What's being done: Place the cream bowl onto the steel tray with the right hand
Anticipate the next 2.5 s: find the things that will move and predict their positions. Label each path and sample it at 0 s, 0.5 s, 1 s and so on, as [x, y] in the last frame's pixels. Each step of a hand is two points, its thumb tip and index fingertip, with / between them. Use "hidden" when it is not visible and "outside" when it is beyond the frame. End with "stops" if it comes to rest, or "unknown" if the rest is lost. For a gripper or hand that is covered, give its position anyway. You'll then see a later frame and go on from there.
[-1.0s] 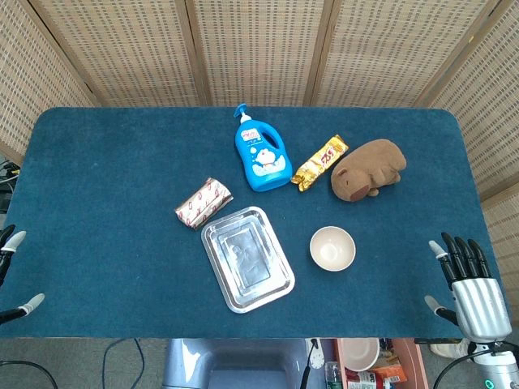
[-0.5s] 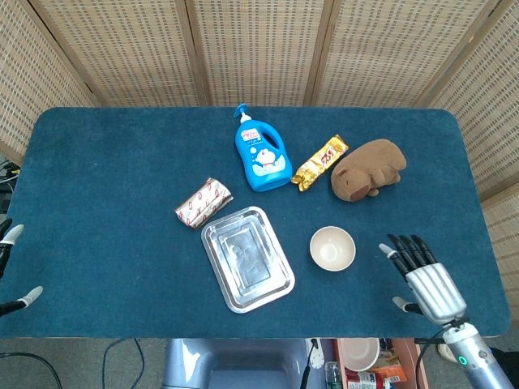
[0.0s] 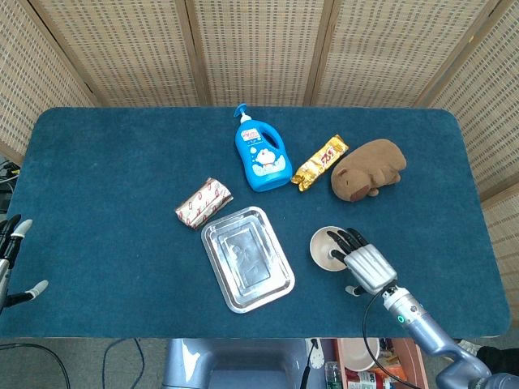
cream bowl: [332, 248] [332, 248] [294, 242] [242, 257] [238, 261] [238, 261]
left robot hand: [46, 282]/[31, 221] [43, 280]/[26, 219] [43, 276]/[25, 216] [41, 271]/[23, 211] [41, 271]/[23, 211] [50, 277]/[37, 216]
right robot hand: [347, 289]/[331, 254] [338, 272]/[332, 256] [307, 266]/[298, 250] [257, 276]/[246, 260] [257, 274]/[221, 251] [343, 256]/[321, 209]

